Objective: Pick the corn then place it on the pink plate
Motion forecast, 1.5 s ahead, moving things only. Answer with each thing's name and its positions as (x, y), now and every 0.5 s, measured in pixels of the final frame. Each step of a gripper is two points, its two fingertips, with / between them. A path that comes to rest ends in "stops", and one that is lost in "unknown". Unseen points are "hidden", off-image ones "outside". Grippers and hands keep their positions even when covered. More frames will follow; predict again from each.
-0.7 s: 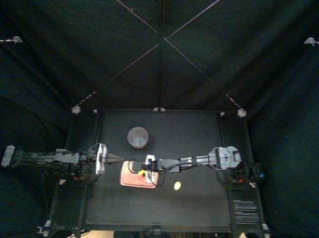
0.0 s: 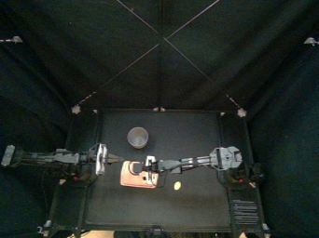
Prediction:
right gripper: (141, 167)/(143, 178) (144, 162)/(147, 173) (166, 149)/(169, 159) (185, 149)/(185, 160)

